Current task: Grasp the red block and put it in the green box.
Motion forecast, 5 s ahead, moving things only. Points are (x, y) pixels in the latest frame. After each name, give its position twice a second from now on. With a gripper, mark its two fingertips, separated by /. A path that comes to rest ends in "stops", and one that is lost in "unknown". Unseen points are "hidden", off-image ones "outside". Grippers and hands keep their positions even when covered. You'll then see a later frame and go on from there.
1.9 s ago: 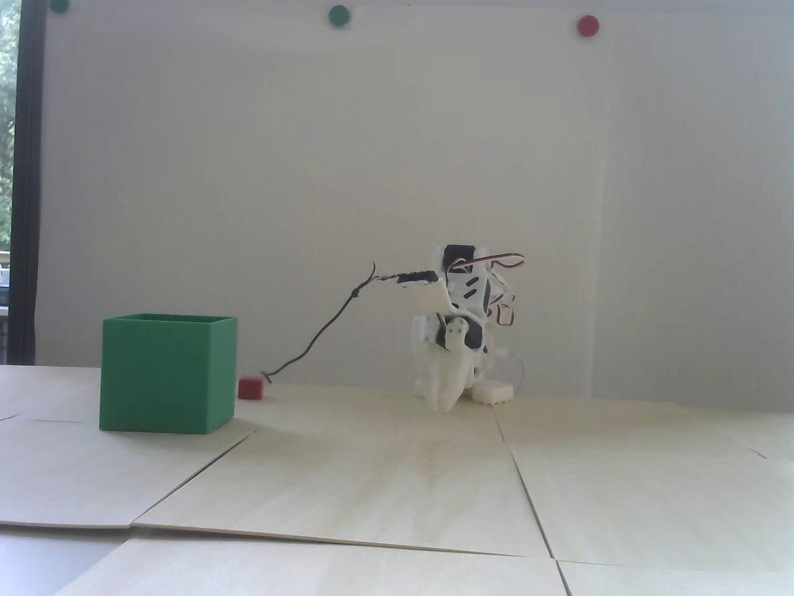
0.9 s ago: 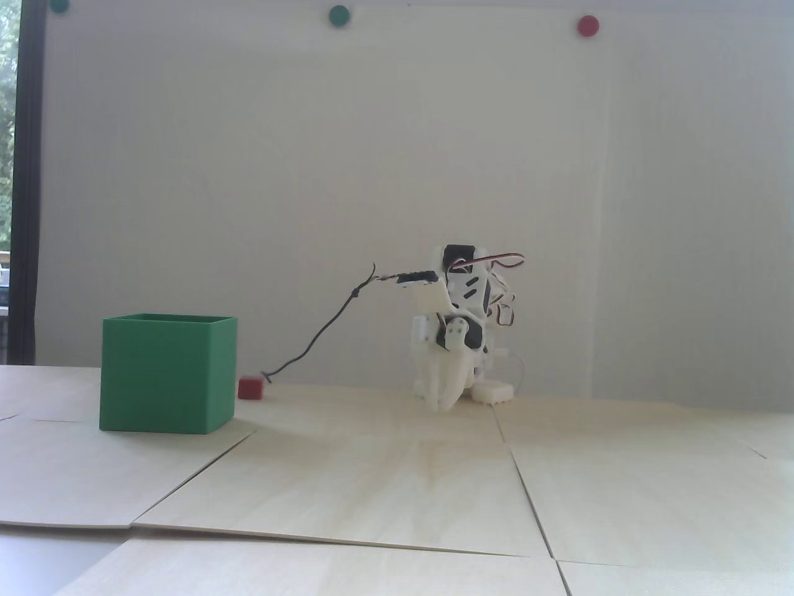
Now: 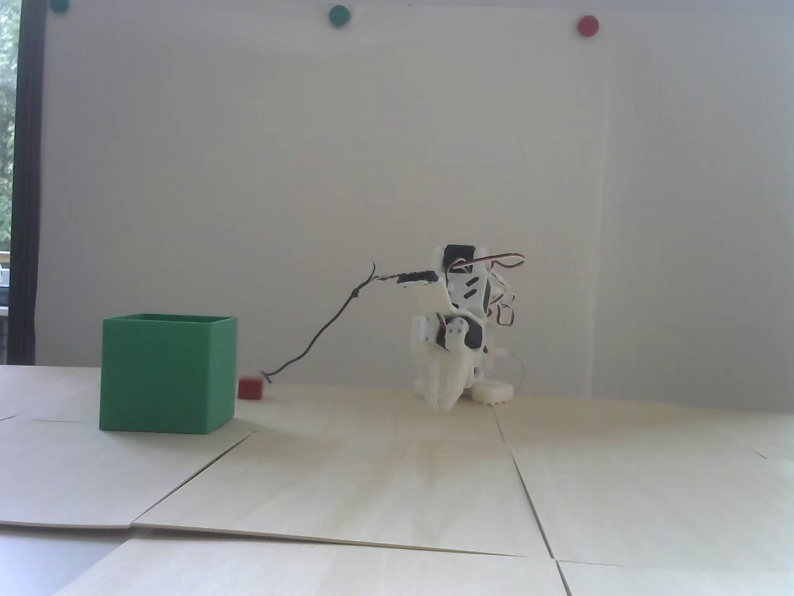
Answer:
gripper: (437, 401)/(437, 401) (437, 401)/(437, 401) (442, 400)/(442, 400) (452, 373)/(463, 371) (388, 330)/(398, 328) (244, 308)/(247, 305) (210, 297)/(211, 294) (198, 314)/(197, 313) (198, 321)/(197, 320) (203, 349)/(202, 348) (179, 335)/(177, 333)

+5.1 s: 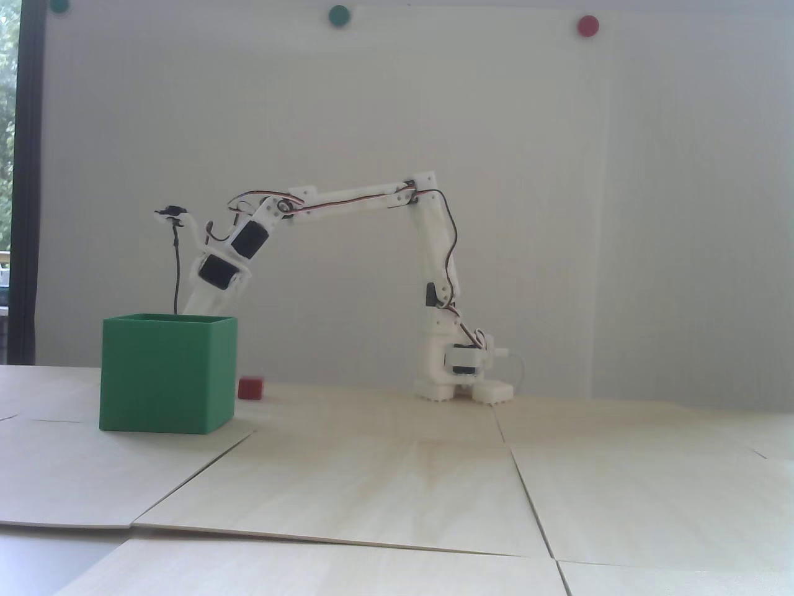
gripper: (178, 333)/(175, 332) (179, 330)/(175, 329) (210, 348)/(207, 348) (233, 358)/(231, 358) (244, 361)/(242, 362) (245, 362)/(244, 363) (245, 362)/(242, 363) (244, 361)/(241, 363) (244, 361)/(241, 363) (249, 362)/(246, 364) (260, 364)/(257, 365)

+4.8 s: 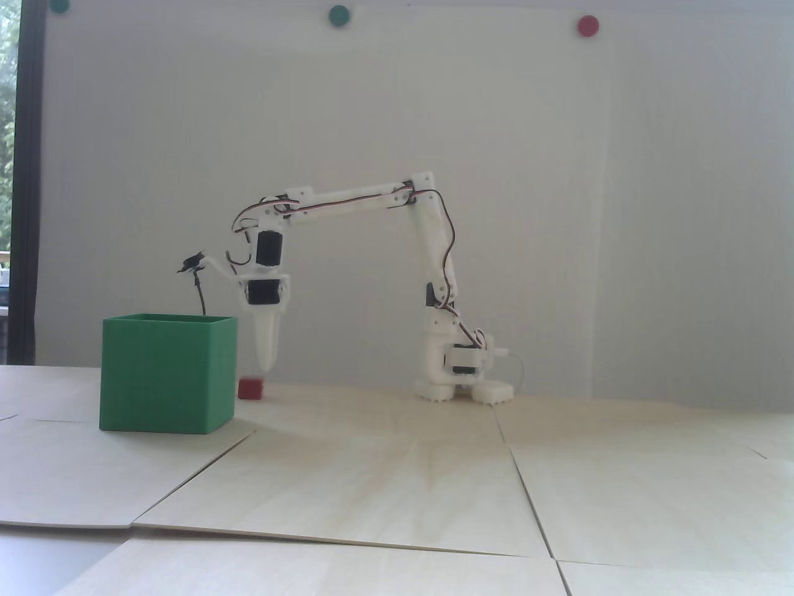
gripper: (260, 364)/(257, 365) (231, 358)/(227, 359) (229, 357)/(225, 358) (229, 359)/(227, 360) (229, 358)/(226, 359) (228, 357)/(225, 358) (229, 358)/(225, 359) (233, 371)/(230, 373) stops

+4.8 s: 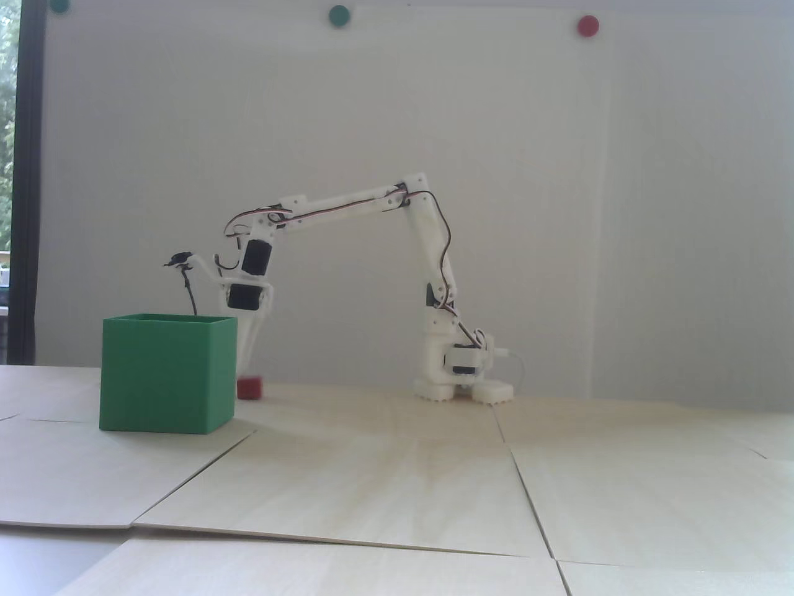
red block: (249, 387) (250, 387) (251, 387) (252, 387) (252, 388) (252, 389) (252, 389) (253, 351) (261, 293) (268, 253) (225, 288)
gripper: (232, 369)/(228, 371) (233, 369)/(228, 370) (233, 369)/(228, 370) (239, 376)/(235, 377) (239, 376)/(236, 378) (255, 390)/(254, 393) (254, 390)/(253, 392) (244, 354)/(244, 355) (252, 294)/(256, 292) (260, 253)/(269, 250) (219, 285)/(227, 282)

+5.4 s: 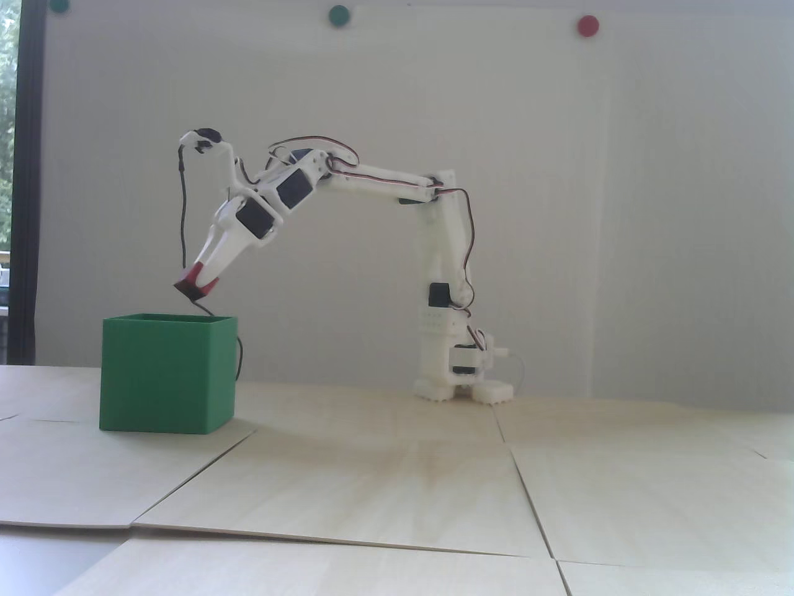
red block: (196, 281) (180, 272) (177, 278) (177, 287) (177, 294) hidden hidden hidden hidden hidden hidden
gripper: (191, 276)/(198, 273) (172, 264)/(178, 261) (172, 265)/(179, 262) (172, 265)/(179, 262) (172, 265)/(182, 261) (173, 265)/(184, 260) (271, 261)/(271, 261) (399, 349)/(399, 349) (451, 403)/(452, 403) stops

